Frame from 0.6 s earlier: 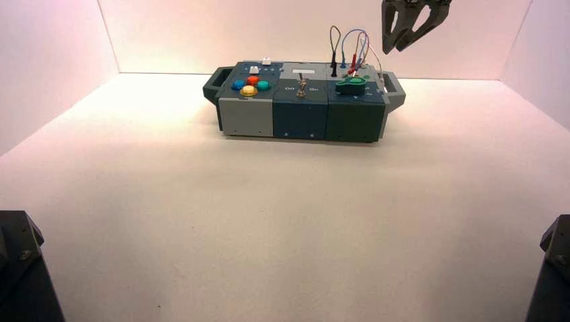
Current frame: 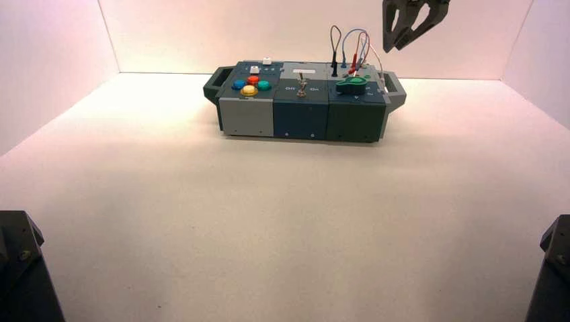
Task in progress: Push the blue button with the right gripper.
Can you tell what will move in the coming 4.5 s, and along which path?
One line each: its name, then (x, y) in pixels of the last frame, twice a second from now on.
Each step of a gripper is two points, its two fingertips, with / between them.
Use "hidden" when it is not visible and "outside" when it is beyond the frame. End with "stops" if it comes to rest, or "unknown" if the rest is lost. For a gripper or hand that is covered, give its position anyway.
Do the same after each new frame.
black robot gripper: (387, 53)/(399, 50) (356, 42)/(364, 40) (325, 31)/(329, 31) (288, 36)/(291, 36) (255, 46)/(258, 46) (238, 58)/(241, 58) (233, 72)/(236, 72) (239, 78)/(241, 78) stops

